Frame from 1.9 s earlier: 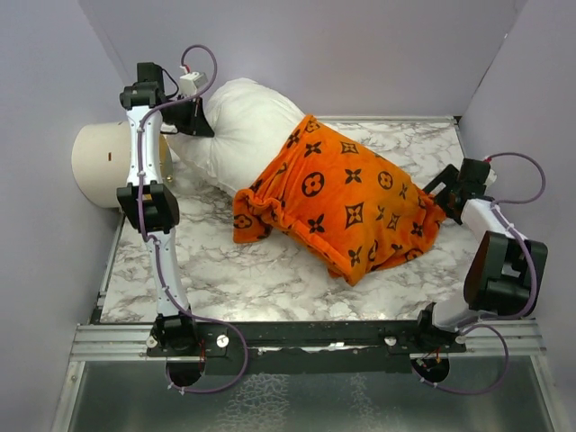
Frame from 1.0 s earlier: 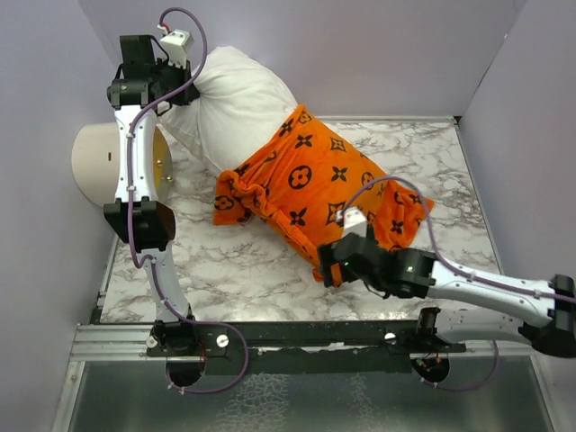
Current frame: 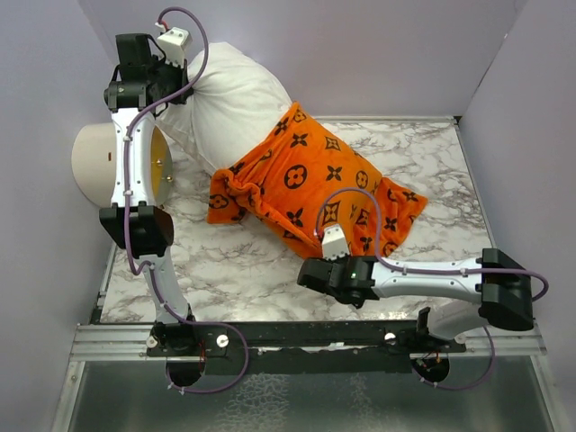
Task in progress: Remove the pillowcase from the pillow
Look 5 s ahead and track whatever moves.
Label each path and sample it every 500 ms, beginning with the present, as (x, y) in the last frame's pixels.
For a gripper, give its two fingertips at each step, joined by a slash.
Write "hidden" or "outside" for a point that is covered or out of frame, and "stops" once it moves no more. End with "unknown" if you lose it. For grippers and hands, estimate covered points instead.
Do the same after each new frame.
white pillow: (265, 144) (268, 145) (266, 146) (258, 144) (258, 139) (258, 138) (253, 132) (249, 124) (252, 128) (252, 128) (250, 123)
orange patterned pillowcase: (312, 185) (312, 187) (311, 187) (295, 190) (297, 188) (296, 188) (290, 182) (293, 170) (293, 176) (293, 176) (296, 169)
robot's left gripper: (188, 89)/(190, 89) (184, 83)/(186, 84) (181, 81)/(182, 81) (176, 79)/(178, 80) (177, 71)/(178, 72) (175, 70)/(176, 70) (171, 63)/(172, 64) (164, 48)/(165, 48) (170, 63)/(171, 63) (170, 61)/(172, 61) (170, 57)/(172, 57)
robot's right gripper: (339, 272)/(340, 272) (350, 279)/(352, 279) (354, 276)/(355, 277) (321, 252)/(351, 244) (297, 249)/(303, 244) (312, 250)/(315, 247) (310, 246)/(311, 245) (340, 243)/(342, 243) (323, 238)/(354, 230) (297, 252)/(322, 229) (326, 234)/(327, 233)

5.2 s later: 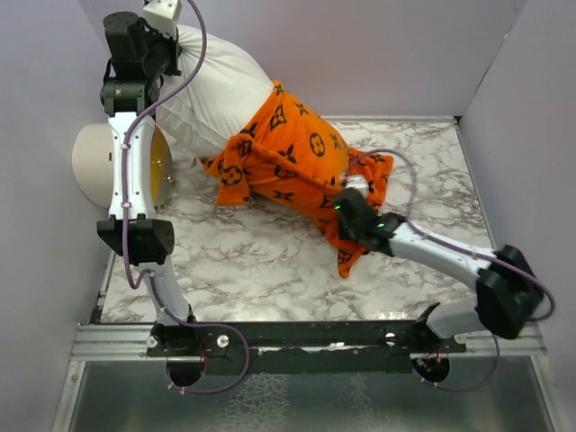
white pillow: (248, 121) (240, 122) (231, 131) (255, 163) (274, 177) (282, 176) (284, 175) (263, 172) stops
orange patterned pillowcase: (298, 165) (307, 162) (318, 168) (349, 183) (366, 190) (373, 192) (369, 199) (329, 226) stops
robot's left gripper: (173, 45)/(174, 46) (153, 47)/(154, 47) (141, 54)/(142, 54) outside (206, 114)/(232, 122) (208, 142)/(233, 141) (246, 110)/(246, 110) (238, 80)/(239, 80) stops
robot's right gripper: (342, 228)/(343, 228) (373, 212)/(374, 213) (392, 210)/(393, 211) (427, 215)/(428, 216) (418, 218)/(419, 219) (415, 198)/(427, 209) (412, 134)/(431, 148) (329, 191)/(349, 194) (394, 193)/(417, 212) (390, 177)/(407, 200) (381, 179)/(401, 201)

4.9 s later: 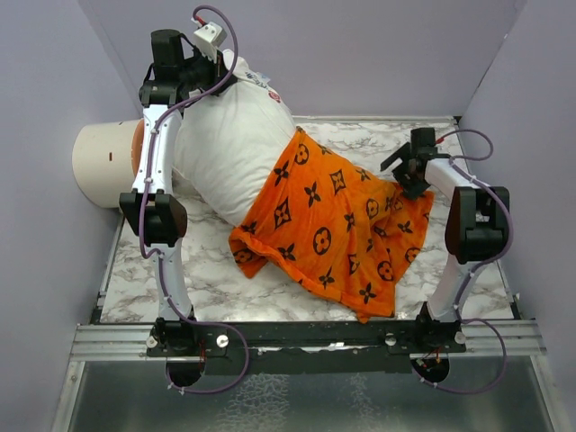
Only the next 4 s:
white pillow: (260, 170) (260, 170) (259, 170) (255, 161) (242, 141) (220, 122) (198, 102) (202, 106) (210, 115)
orange patterned pillowcase: (328, 227) (328, 227) (325, 225) (324, 219) (321, 210) (313, 202) (306, 193) (303, 199) (300, 207)
robot's left gripper: (236, 78)/(237, 78) (236, 78)/(237, 79) (233, 78)/(234, 79) (219, 66)/(220, 67) (171, 48)/(172, 48) (122, 28)/(124, 28) (79, 14)/(80, 15) (92, 20)/(93, 21) (178, 21)/(179, 22)
robot's right gripper: (384, 171)/(402, 193) (376, 180)/(396, 199) (370, 185)/(371, 186) (413, 207)/(414, 208) (436, 223)/(436, 224) (435, 221)/(436, 223) (439, 211)/(440, 213) (441, 190)/(452, 207) (342, 183)/(375, 180)

